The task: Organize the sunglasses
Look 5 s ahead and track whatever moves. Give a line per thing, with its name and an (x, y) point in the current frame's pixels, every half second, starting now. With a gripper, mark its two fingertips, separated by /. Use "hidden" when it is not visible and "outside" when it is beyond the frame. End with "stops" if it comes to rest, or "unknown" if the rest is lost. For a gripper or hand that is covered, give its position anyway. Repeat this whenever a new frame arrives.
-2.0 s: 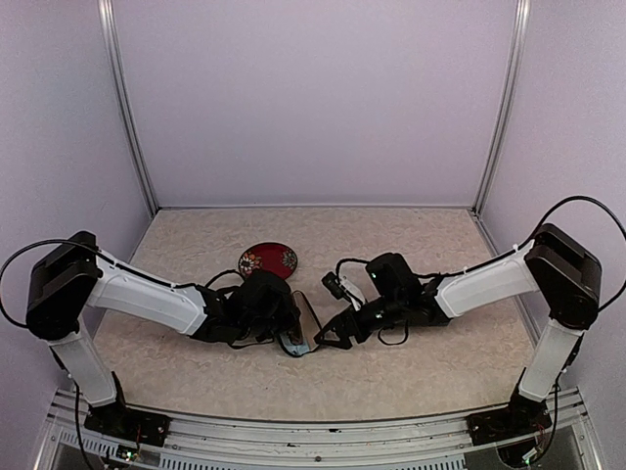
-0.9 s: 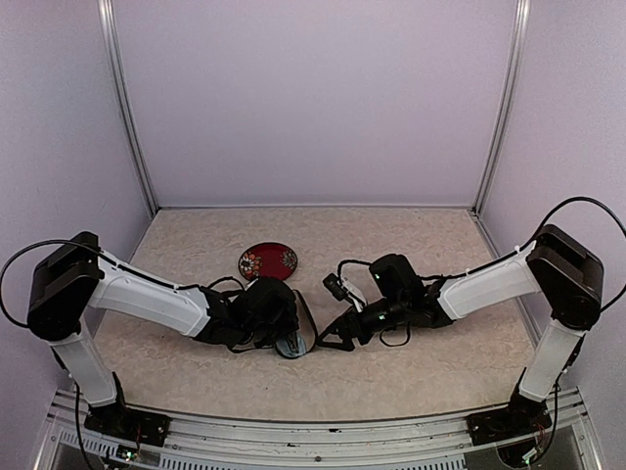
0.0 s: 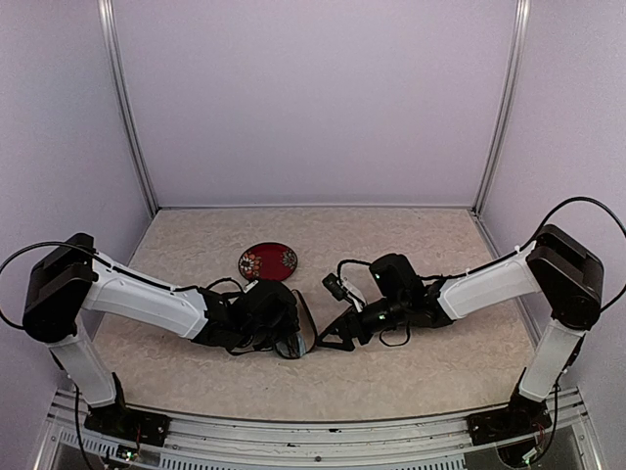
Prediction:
robot's left gripper: (281, 328)/(296, 319) (277, 319)/(294, 309) (252, 313)/(272, 302) (230, 313)/(249, 299) (233, 313)/(250, 300) (237, 316)/(254, 303) (238, 317)/(256, 304) (239, 319)/(257, 307) (238, 319)/(257, 307) (236, 315)/(260, 301) (243, 322)/(263, 310)
robot's right gripper: (317, 342)/(329, 331) (317, 342)/(329, 331) (311, 323)/(325, 311) (278, 327)/(295, 313) (267, 339)/(291, 323) (270, 343)/(297, 325) (272, 345)/(296, 327) (273, 344)/(293, 329) (270, 346)/(289, 330) stops

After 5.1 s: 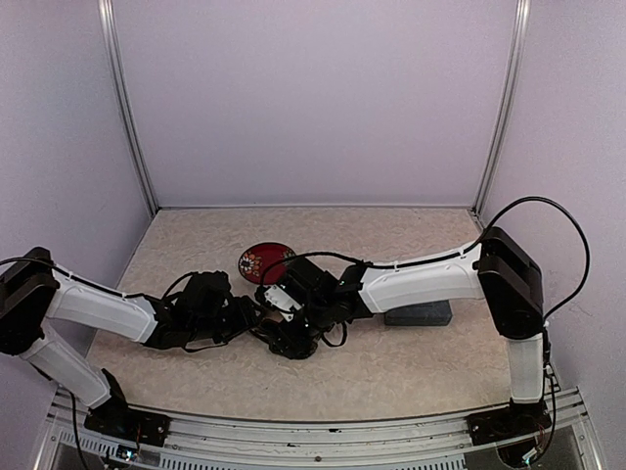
robot's left gripper: (245, 322)/(263, 311) (250, 322)/(262, 315) (250, 326)/(257, 323) (251, 331)/(257, 328) (249, 336)/(258, 331) (247, 338)/(257, 334) (245, 339)/(257, 334) (244, 337)/(257, 332) (242, 335)/(256, 329) (237, 334)/(256, 326) (229, 327)/(257, 315)
robot's right gripper: (271, 351)/(291, 331) (272, 353)/(291, 333) (272, 354)/(291, 334) (273, 355)/(293, 334) (277, 352)/(298, 329) (300, 359)/(324, 337) (305, 364)/(329, 344) (300, 365)/(322, 346) (300, 366)/(322, 347) (303, 364)/(330, 338) (310, 351)/(336, 324)

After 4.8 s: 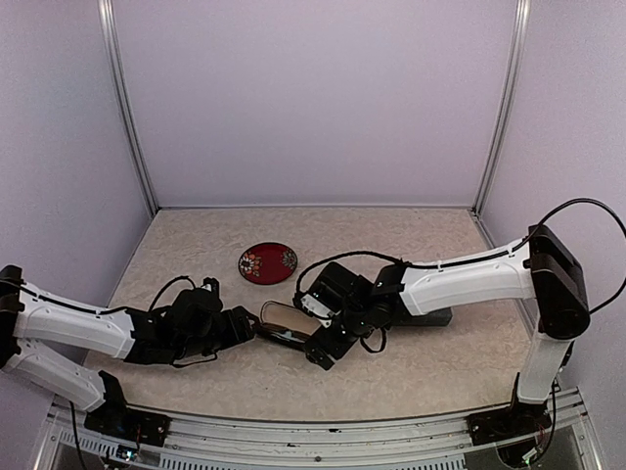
robot's left gripper: (232, 331)/(258, 320) (228, 326)/(256, 313) (238, 335)/(264, 324) (250, 342)/(269, 333) (260, 345)/(276, 338) (267, 340)/(282, 333) (269, 338)/(282, 332) (272, 339)/(282, 334) stops
robot's right gripper: (309, 358)/(337, 330) (309, 350)/(334, 323) (308, 335)/(331, 313) (311, 312)/(325, 303) (308, 313)/(317, 308) (311, 319)/(318, 316) (309, 322)/(316, 318) (309, 323)/(315, 320) (307, 322)/(312, 319) stops

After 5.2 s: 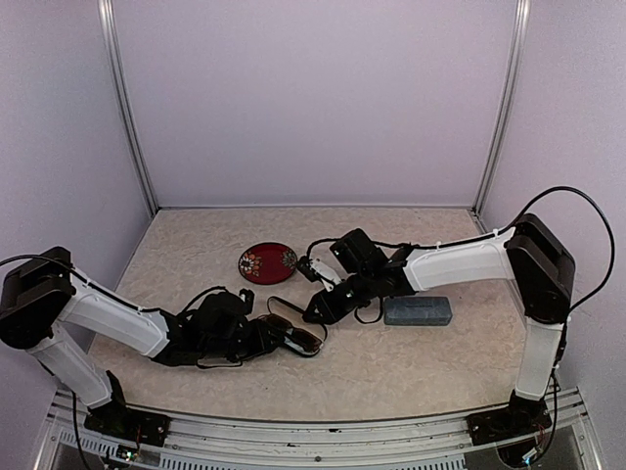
black glasses case: (294, 329) (291, 329) (290, 329) (289, 329) (286, 330) (285, 330) (285, 334) (285, 338) stops
robot's left gripper: (274, 341)/(283, 336) (273, 342)/(283, 337) (272, 341)/(282, 337) (272, 341)/(282, 337) (270, 341)/(281, 337) (269, 339)/(280, 335) (271, 329)/(282, 325) (275, 334)/(286, 330) (282, 323)/(293, 320) (269, 309)/(290, 305) (246, 318)/(269, 311)
robot's right gripper: (303, 321)/(307, 319) (299, 323)/(303, 320) (297, 323)/(301, 320) (295, 324)/(299, 321) (291, 327)/(296, 323) (289, 327)/(294, 324) (286, 336)/(292, 332) (288, 347)/(297, 342) (289, 363)/(298, 357) (305, 354)/(320, 339) (303, 356)/(319, 330)

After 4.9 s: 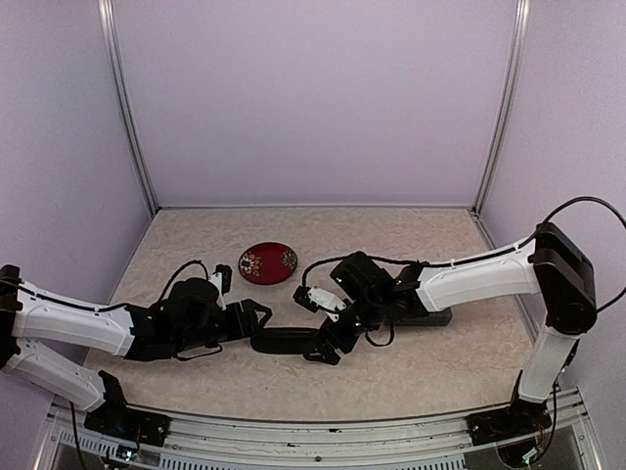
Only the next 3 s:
black glasses case: (287, 341) (288, 336) (300, 329) (305, 326) stops
robot's left gripper: (247, 318)/(270, 311) (243, 315)/(266, 308) (243, 318)/(266, 311) (248, 320)/(273, 313) (223, 295)/(258, 286) (167, 241)/(201, 224) (156, 229)/(196, 220)
robot's right gripper: (306, 357)/(324, 330) (307, 341)/(315, 331) (322, 338)/(328, 336) (325, 331)/(339, 329) (345, 299)/(374, 288) (406, 245)/(444, 236) (435, 230)/(476, 223)

